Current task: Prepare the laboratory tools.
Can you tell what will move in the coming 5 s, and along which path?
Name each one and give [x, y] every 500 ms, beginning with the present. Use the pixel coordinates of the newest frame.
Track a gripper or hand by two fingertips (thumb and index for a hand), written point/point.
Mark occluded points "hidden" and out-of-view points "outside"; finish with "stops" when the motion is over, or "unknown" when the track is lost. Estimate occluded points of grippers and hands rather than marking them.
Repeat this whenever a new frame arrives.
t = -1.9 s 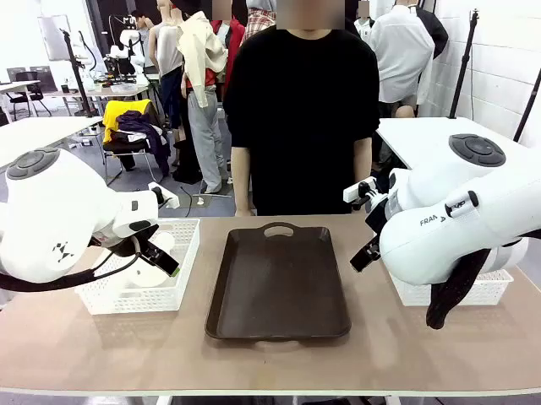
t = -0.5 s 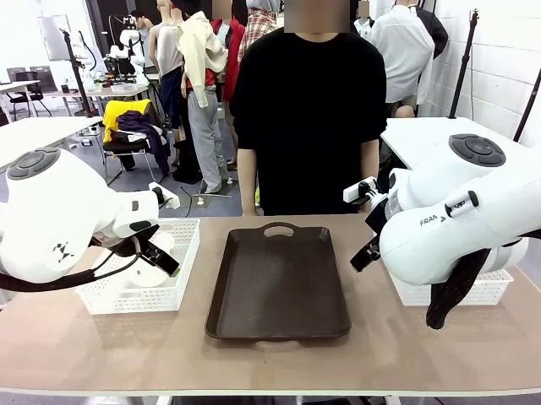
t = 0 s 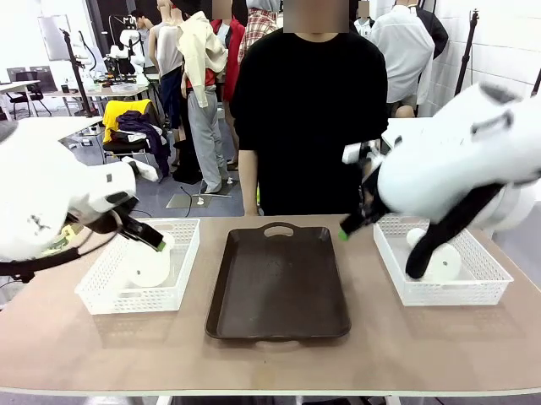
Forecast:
hand on the right: outside [357, 224]/[362, 235] [354, 222]/[359, 234] [353, 222]/[358, 234] [355, 223]/[360, 235] [359, 225]/[364, 237] [364, 198]/[371, 207] [383, 184]/[398, 203] [390, 183]/[410, 209] [388, 182]/[408, 208] [385, 179]/[405, 206]
robot's left gripper: [163, 249]/[134, 237] [146, 208]/[123, 204] [132, 209]/[128, 223] [139, 220]/[141, 238] [133, 225]/[139, 248] [100, 215]/[110, 246] [108, 204]/[116, 236] [108, 193]/[117, 225] stops
robot's right gripper: [371, 223]/[342, 237] [404, 178]/[376, 176] [427, 191]/[418, 163] [430, 209]/[421, 178] [438, 209]/[433, 173] [482, 192]/[487, 148] [488, 204]/[494, 160] [496, 209]/[502, 167] [495, 209]/[502, 167] [495, 209]/[502, 167] [497, 192]/[489, 156]

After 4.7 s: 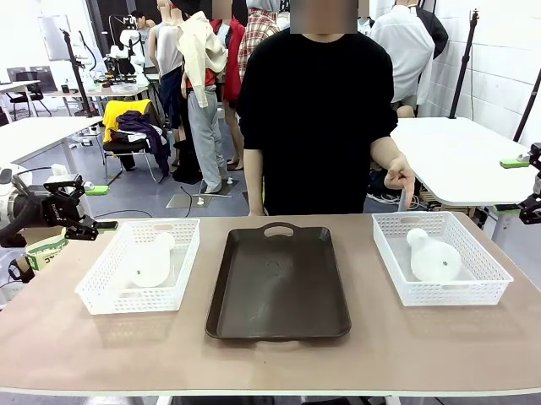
hand on the right: [387, 181]/[407, 208] [383, 178]/[403, 204] [380, 175]/[400, 202] [379, 176]/[399, 201] [377, 177]/[394, 200] [373, 186]/[382, 203] [364, 212]/[369, 223] [362, 221]/[367, 233] stops
robot's right gripper: [495, 209]/[501, 166] [489, 175]/[466, 149] [469, 201]/[430, 197] [458, 223]/[420, 220] [448, 233]/[411, 231] [446, 234]/[410, 232] [441, 233]/[405, 231] [435, 237]/[400, 236] [437, 244]/[402, 243] [441, 246]/[409, 245] [432, 250]/[413, 249]

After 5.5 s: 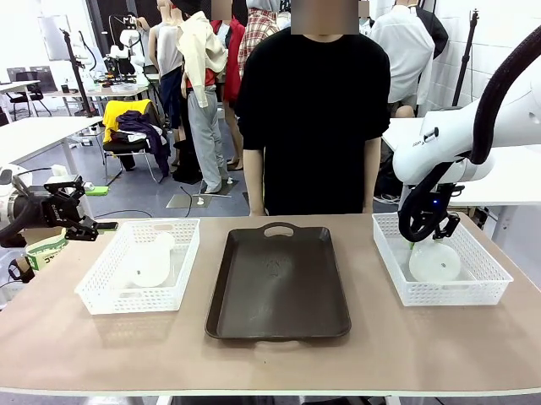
white plastic conical flask: [434, 256] [434, 256] [434, 256] [435, 253] [441, 233] [443, 205] [440, 203] [440, 204] [413, 210] [351, 225] [290, 240]
hand on the left: [265, 224]/[260, 237] [265, 224]/[259, 237] [263, 224]/[257, 237] [262, 224]/[256, 237] [265, 215]/[260, 227] [280, 182]/[274, 192] [273, 187]/[258, 204] [275, 189]/[259, 207] [267, 185]/[252, 193] [247, 171]/[231, 157] [227, 158]/[211, 121]
robot's right gripper: [433, 250]/[413, 248] [433, 250]/[413, 248] [433, 250]/[413, 248] [433, 249]/[413, 248] [443, 223]/[423, 222] [437, 189]/[415, 189] [432, 193]/[410, 194] [432, 192]/[410, 192] [398, 182]/[377, 182] [319, 201]/[299, 202] [288, 223]/[269, 226]

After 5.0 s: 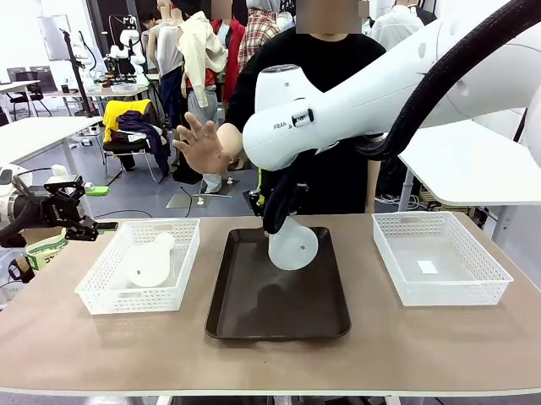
hand on the left: [227, 158]/[211, 121] [232, 151]/[213, 114] [228, 156]/[211, 121] [225, 168]/[204, 121] [223, 179]/[194, 165] [221, 187]/[187, 202] [219, 190]/[192, 208] [227, 209]/[210, 204] [225, 206]/[208, 211] [222, 194]/[213, 225] [225, 189]/[206, 216]

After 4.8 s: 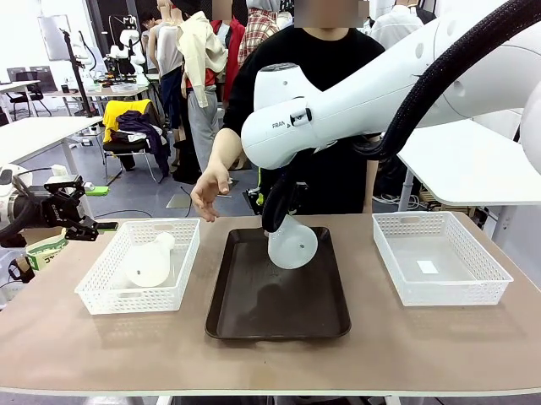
white plastic conical flask: [290, 239] [290, 239] [290, 239] [290, 239] [290, 239] [290, 239] [290, 239] [290, 239] [290, 235] [289, 225] [289, 216]
hand on the left: [226, 191]/[210, 220] [223, 186]/[201, 209] [221, 186]/[194, 205] [220, 188]/[190, 205] [222, 189]/[191, 206] [226, 192]/[196, 207] [223, 195]/[191, 208] [227, 198]/[196, 208] [228, 198]/[197, 203] [224, 196]/[192, 195] [221, 194]/[188, 186]
robot's right gripper: [287, 222]/[268, 225] [287, 222]/[268, 225] [287, 222]/[268, 225] [287, 222]/[268, 225] [287, 222]/[268, 225] [287, 222]/[268, 225] [287, 222]/[268, 225] [287, 222]/[268, 225] [287, 222]/[268, 225] [287, 221]/[268, 224] [275, 196]/[258, 198]

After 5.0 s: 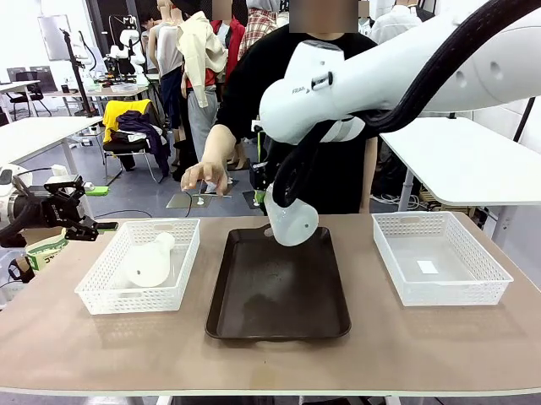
white plastic conical flask: [289, 216] [271, 207] [267, 205] [264, 208] [263, 207] [267, 212] [272, 227] [273, 220] [268, 221] [269, 225] [272, 235]
hand on the left: [221, 194]/[188, 186] [245, 198]/[235, 203] outside outside outside outside outside outside outside outside outside
robot's right gripper: [275, 196]/[258, 198] [250, 186]/[239, 187] [248, 184]/[239, 185] [243, 187]/[235, 187] [241, 180]/[241, 183] [246, 185]/[245, 189] [251, 206]/[251, 210] [259, 193]/[256, 200] [256, 196]/[251, 203] [257, 199]/[252, 206] [263, 205]/[258, 214]

